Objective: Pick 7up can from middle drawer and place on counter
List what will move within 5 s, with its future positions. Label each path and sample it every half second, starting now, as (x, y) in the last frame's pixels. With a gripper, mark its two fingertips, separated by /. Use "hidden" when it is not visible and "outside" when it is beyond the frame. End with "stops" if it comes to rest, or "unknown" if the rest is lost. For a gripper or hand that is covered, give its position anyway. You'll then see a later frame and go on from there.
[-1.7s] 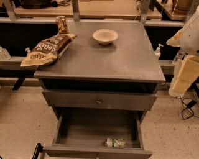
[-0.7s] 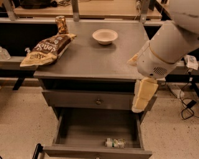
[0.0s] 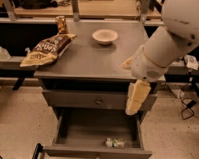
robot gripper with yellow fingers: (122, 66)/(130, 113) (97, 89)/(102, 132) (87, 95)/(92, 137) (90, 96)/(95, 136) (98, 99)/(101, 137) (108, 105)/(110, 137) (118, 110)/(118, 138) (116, 118)/(118, 135) (116, 120)/(119, 139) (117, 121)/(120, 141) (117, 121)/(120, 141)

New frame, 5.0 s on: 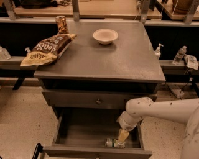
robot gripper with yellow fingers: (117, 121)/(120, 141) (117, 122)/(120, 141) (117, 123)/(120, 140) (116, 124)/(119, 140) (116, 125)/(119, 143) (116, 125)/(119, 145) (116, 127)/(119, 146) (116, 128)/(119, 147) (116, 129)/(118, 147) (116, 127)/(119, 144) (116, 127)/(119, 143)

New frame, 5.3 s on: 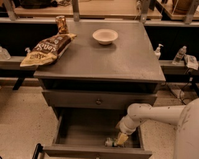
silver and green 7up can: (115, 143) (115, 141) (115, 140) (116, 140) (116, 140) (122, 137) (128, 133) (137, 126) (146, 115) (150, 112) (157, 101)
robot gripper with yellow fingers: (116, 127)/(119, 144) (115, 129)/(118, 145) (116, 131)/(118, 146) (116, 132)/(118, 146) (116, 133)/(118, 146) (123, 130)/(124, 145) (129, 126)/(129, 142) (138, 118)/(138, 134) (147, 108)/(148, 125) (151, 104)/(151, 120) (158, 92)/(160, 110)

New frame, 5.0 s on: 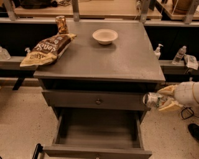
silver and green 7up can: (157, 101) (166, 89) (168, 82) (167, 80) (150, 76) (130, 71) (120, 64) (119, 61) stops
robot gripper with yellow fingers: (158, 92)/(160, 110) (165, 78)/(169, 98) (166, 72)/(172, 92) (164, 68)/(171, 89) (148, 65)/(154, 85) (128, 60)/(135, 79) (119, 53)/(127, 71) (119, 51)/(125, 67) (118, 51)/(124, 67) (116, 50)/(122, 66) (115, 40)/(126, 72)

